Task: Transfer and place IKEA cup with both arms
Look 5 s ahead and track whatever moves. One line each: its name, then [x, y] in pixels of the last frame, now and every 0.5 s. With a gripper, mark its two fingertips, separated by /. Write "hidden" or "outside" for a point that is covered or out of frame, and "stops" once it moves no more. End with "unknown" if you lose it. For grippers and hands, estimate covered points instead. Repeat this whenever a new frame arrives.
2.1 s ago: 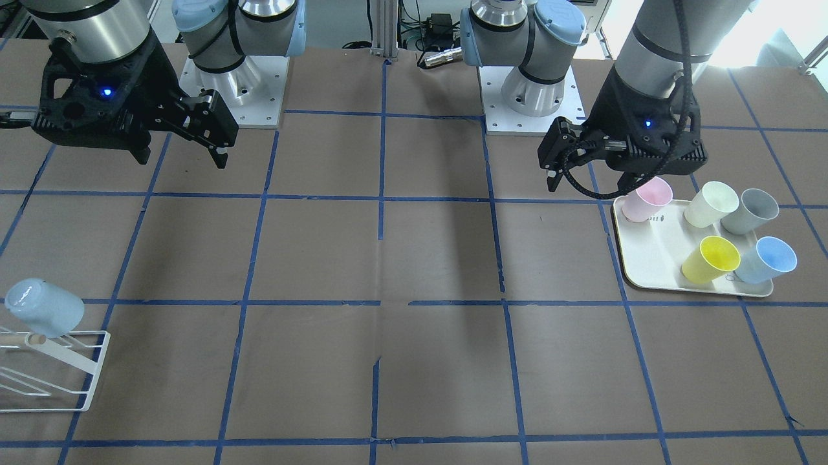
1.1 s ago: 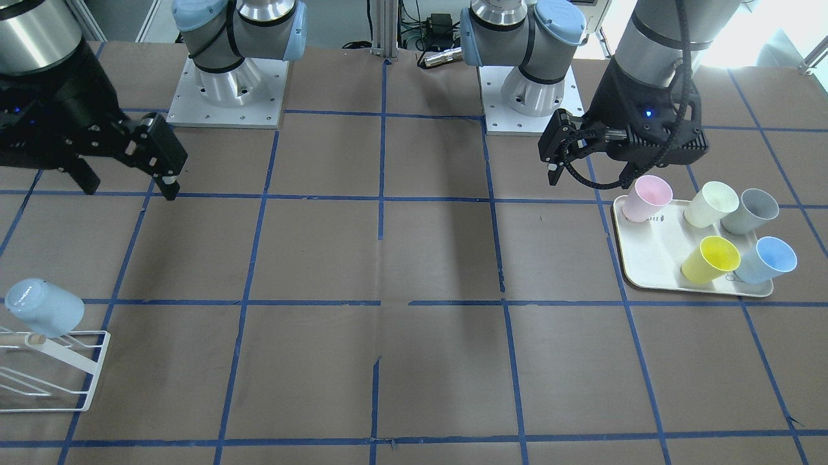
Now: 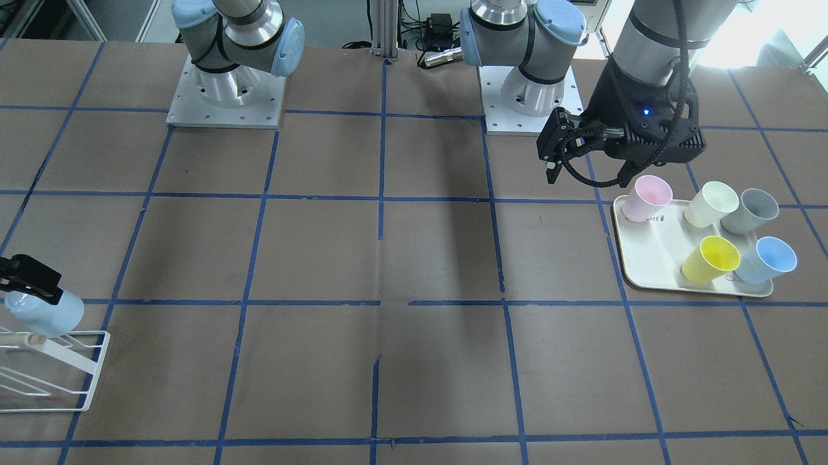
light blue cup: [44, 307] [44, 307] [44, 307] [44, 307] [41, 305] [34, 301] [27, 296] [61, 275] [157, 233] [237, 205] [317, 177]
robot's left gripper: [616, 184]/[552, 181] [616, 184]/[551, 180] [617, 184]/[552, 180] [620, 184]/[555, 181] [621, 184]/[555, 180] [621, 184]/[555, 181] [620, 184]/[555, 181] [619, 184]/[554, 180] [603, 185]/[540, 179] [588, 191]/[542, 181] [500, 206]/[488, 194]
robot's right gripper: [56, 296]/outside [44, 294]/outside [53, 295]/outside [61, 305]/[4, 301] [63, 308]/[13, 306] [52, 308]/[11, 306] [34, 291]/outside [72, 254]/[27, 255] [176, 224]/[142, 234] [255, 195]/[236, 211] [322, 171]/[313, 182]

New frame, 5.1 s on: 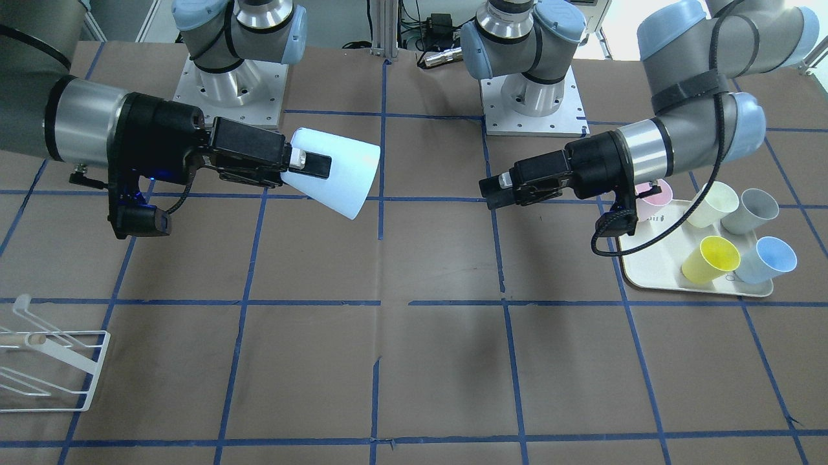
light blue cup: [334, 172] [382, 157] [387, 155] [388, 155] [388, 154] [386, 150] [397, 157] [462, 203] [556, 222] [637, 239] [660, 246]
robot's left gripper: [482, 203]/[476, 190] [412, 181]/[417, 162] [399, 181]/[404, 162] [391, 178]/[395, 163] [386, 167]/[387, 164] [386, 159]/[387, 158] [398, 164]/[398, 163] [472, 211]/[471, 211] [569, 236]/[568, 236] [660, 244]/[658, 243] [681, 254]/[679, 253]
robot's right gripper: [332, 168]/[324, 179] [383, 153]/[370, 164] [388, 151]/[374, 162] [388, 152]/[374, 163] [387, 153]/[372, 164] [375, 152]/[355, 170] [283, 199]/[264, 209] [227, 232]/[184, 227] [239, 222]/[179, 215] [230, 196]/[163, 189] [228, 185]/[161, 179]

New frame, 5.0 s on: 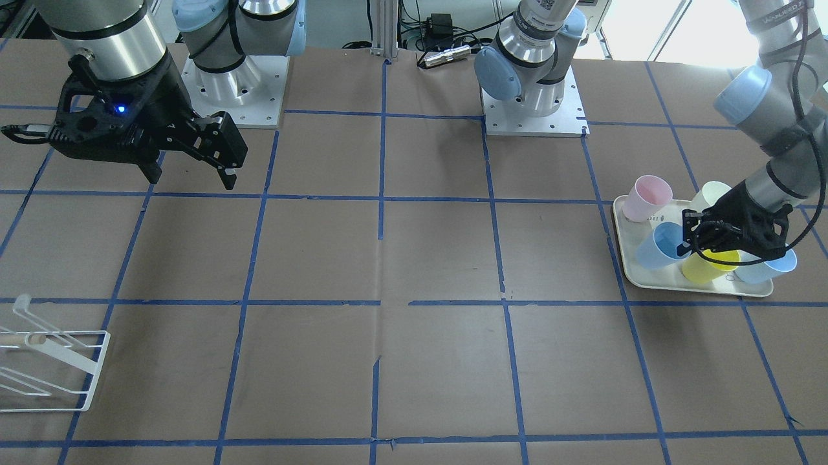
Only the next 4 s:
robot's left gripper: [681, 254]/[679, 253] [678, 257]/[677, 256] [675, 258]/[674, 257] [673, 261]/[671, 260] [692, 268]/[664, 256] [684, 260]/[647, 247] [611, 218]/[557, 208] [579, 162]/[514, 156] [603, 159]/[539, 157]

